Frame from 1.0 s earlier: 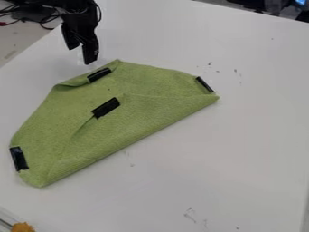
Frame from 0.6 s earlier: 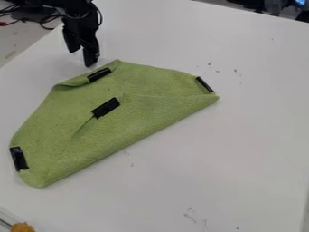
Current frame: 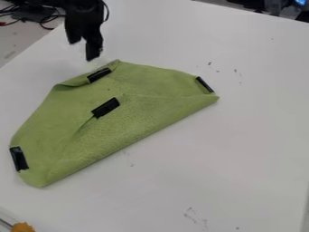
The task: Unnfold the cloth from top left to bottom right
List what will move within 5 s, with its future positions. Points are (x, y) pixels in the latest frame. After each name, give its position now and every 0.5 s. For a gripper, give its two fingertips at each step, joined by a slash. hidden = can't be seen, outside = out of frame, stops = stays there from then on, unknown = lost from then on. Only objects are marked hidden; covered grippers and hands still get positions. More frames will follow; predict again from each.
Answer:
black robot gripper: (72, 43)/(90, 60) (70, 29)/(92, 48) (76, 71)/(103, 88) (82, 96)/(105, 109) (91, 100)/(105, 107) (99, 104)/(104, 106) (97, 102)/(105, 106) (94, 101)/(106, 108) (95, 103)/(105, 108) (96, 105)/(103, 108) (97, 107)/(101, 108)

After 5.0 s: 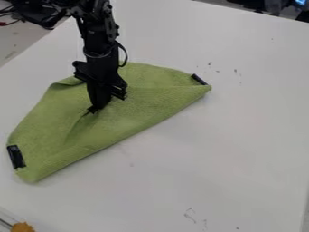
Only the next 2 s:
green cloth: (99, 113) (101, 115) (102, 119) (104, 122) (107, 124)
black robot gripper: (97, 107)/(101, 108) (108, 104)/(112, 106) (126, 130)/(130, 132) (139, 151)/(143, 153) (145, 160)/(150, 162)

